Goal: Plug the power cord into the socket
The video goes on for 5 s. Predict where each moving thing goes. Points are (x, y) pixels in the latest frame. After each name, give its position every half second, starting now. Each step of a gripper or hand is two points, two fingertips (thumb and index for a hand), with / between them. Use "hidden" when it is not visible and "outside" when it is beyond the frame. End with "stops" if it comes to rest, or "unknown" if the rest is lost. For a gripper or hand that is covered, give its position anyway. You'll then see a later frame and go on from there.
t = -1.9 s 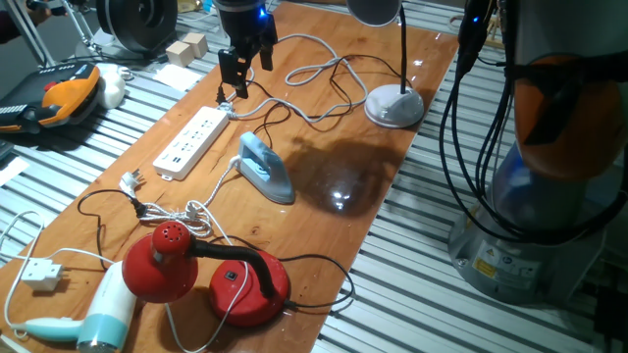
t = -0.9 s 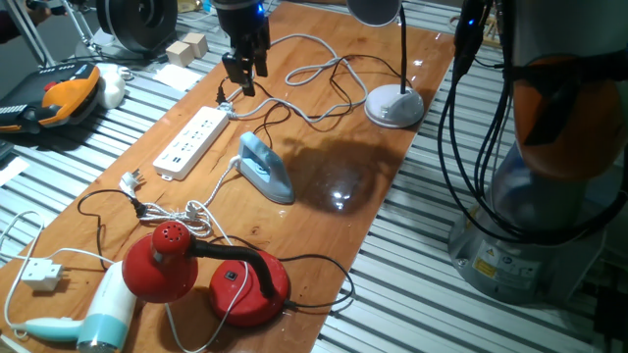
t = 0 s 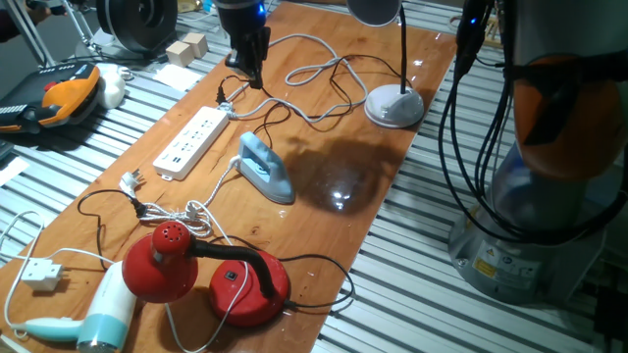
black robot gripper: (256, 88)/(259, 85) (254, 87)/(257, 84) (251, 82)/(254, 79) (246, 81)/(248, 78) (243, 79)/(245, 76) (240, 77)/(243, 74) (238, 76)/(241, 73) (238, 76)/(241, 73) (238, 76)/(241, 73) (234, 68)/(237, 65) (229, 64)/(232, 61)

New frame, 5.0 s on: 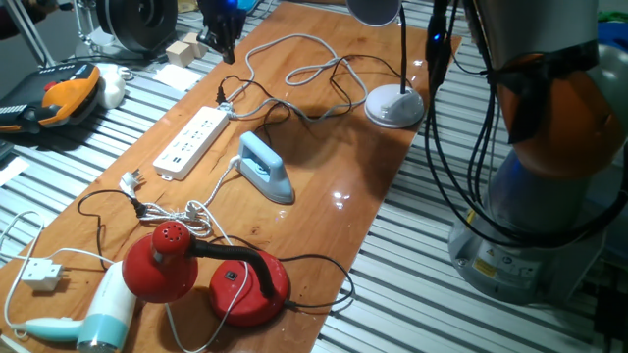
black robot gripper: (229, 64)/(232, 61) (227, 62)/(230, 59) (227, 61)/(230, 58) (226, 63)/(229, 60) (226, 63)/(229, 60) (226, 63)/(229, 60) (222, 60)/(225, 57) (216, 55)/(219, 52) (212, 55)/(215, 52) stops

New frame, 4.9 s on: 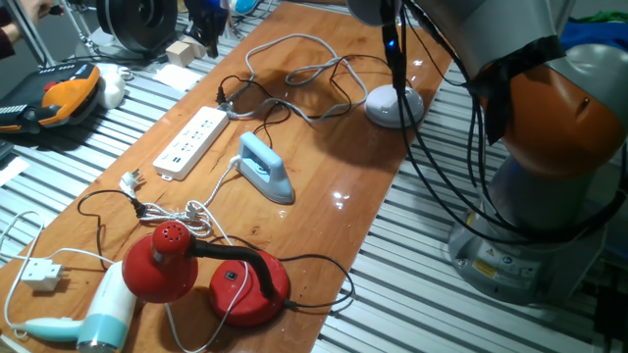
black robot gripper: (212, 58)/(215, 55) (213, 64)/(216, 61) (211, 69)/(218, 63) (208, 73)/(220, 62) (208, 76)/(221, 65) (210, 81)/(221, 70) (211, 86)/(222, 75) (212, 90)/(223, 79) (213, 92)/(224, 82) stops
human hand: (45, 14)/(52, 7) (47, 15)/(55, 8) (48, 16)/(57, 9) (49, 17)/(58, 10) (50, 19)/(59, 10) (51, 21)/(60, 13) (53, 24)/(62, 15) (54, 26)/(63, 18) (55, 27)/(64, 20) stops

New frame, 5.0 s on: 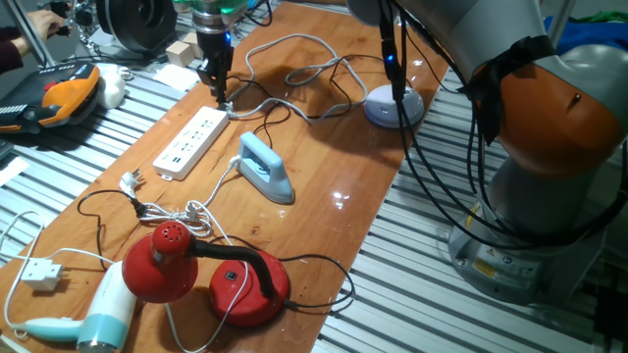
human hand: (56, 29)/(65, 23) (56, 29)/(65, 23) (56, 29)/(65, 23) (56, 29)/(65, 23) (56, 29)/(65, 23) (55, 27)/(64, 20) (54, 24)/(62, 16) (53, 22)/(61, 13) stops

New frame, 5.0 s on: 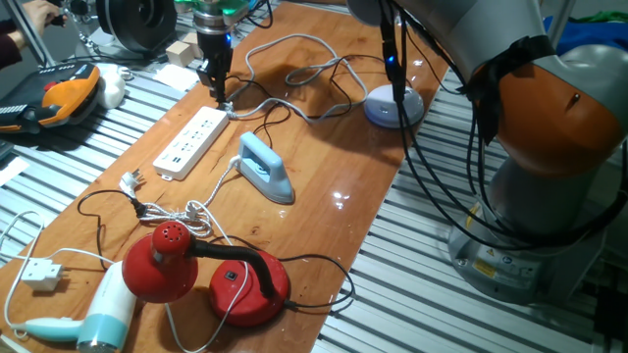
black power plug: (221, 96) (221, 96) (221, 96) (221, 96) (221, 96) (221, 96) (220, 96) (219, 94) (218, 90) (212, 82) (206, 80)
black robot gripper: (214, 97)/(224, 87) (214, 99)/(223, 89) (215, 100)/(223, 91) (215, 101)/(223, 92) (215, 101)/(223, 92) (216, 101)/(222, 93) (216, 100)/(222, 94) (215, 98)/(221, 92) (213, 94)/(219, 88) (207, 86)/(214, 81) (202, 85)/(208, 80)
human hand: (52, 20)/(60, 12) (52, 21)/(60, 13) (53, 22)/(61, 13) (53, 23)/(61, 14) (53, 23)/(61, 14) (53, 23)/(61, 14) (53, 23)/(61, 14) (52, 20)/(60, 12) (50, 17)/(58, 8) (43, 13)/(50, 6) (37, 11)/(44, 4)

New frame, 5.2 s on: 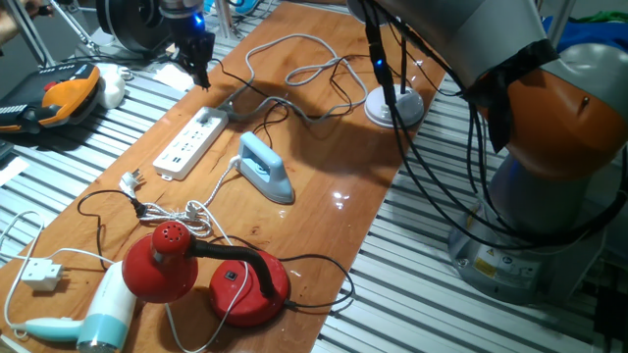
black power plug: (204, 80) (205, 84) (206, 86) (207, 87) (208, 89) (208, 90) (207, 90) (205, 94) (204, 97) (204, 99) (204, 102)
black robot gripper: (199, 85)/(206, 80) (200, 87)/(207, 83) (202, 89)/(209, 85) (203, 90)/(210, 86) (204, 91)/(211, 88) (204, 92)/(212, 89) (203, 92)/(211, 90) (202, 95)/(209, 94) (200, 97)/(208, 97) (200, 99)/(208, 100) (200, 101)/(208, 103)
human hand: (35, 11)/(42, 4) (36, 11)/(43, 5) (37, 12)/(44, 5) (39, 13)/(46, 6) (39, 14)/(46, 7) (40, 15)/(47, 8) (41, 16)/(48, 9) (41, 19)/(49, 10) stops

